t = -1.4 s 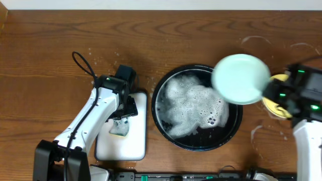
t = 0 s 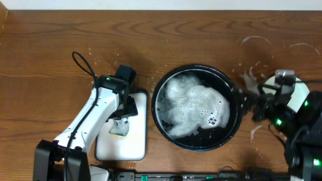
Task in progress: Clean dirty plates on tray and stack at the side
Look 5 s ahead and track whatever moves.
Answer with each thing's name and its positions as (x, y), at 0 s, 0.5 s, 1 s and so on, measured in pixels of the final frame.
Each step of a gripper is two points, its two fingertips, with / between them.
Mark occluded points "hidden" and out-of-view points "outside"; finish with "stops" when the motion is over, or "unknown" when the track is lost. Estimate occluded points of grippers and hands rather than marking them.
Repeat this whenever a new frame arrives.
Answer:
robot's left gripper: (110, 116)/(130, 112) (110, 116)/(130, 112) (110, 116)/(130, 112) (110, 116)/(130, 112) (110, 116)/(130, 112) (110, 115)/(130, 111) (92, 98)/(113, 91) (83, 107)/(102, 101) stops
robot's right gripper: (233, 88)/(256, 85) (230, 97)/(255, 93) (223, 104)/(251, 92) (228, 105)/(257, 98) stops

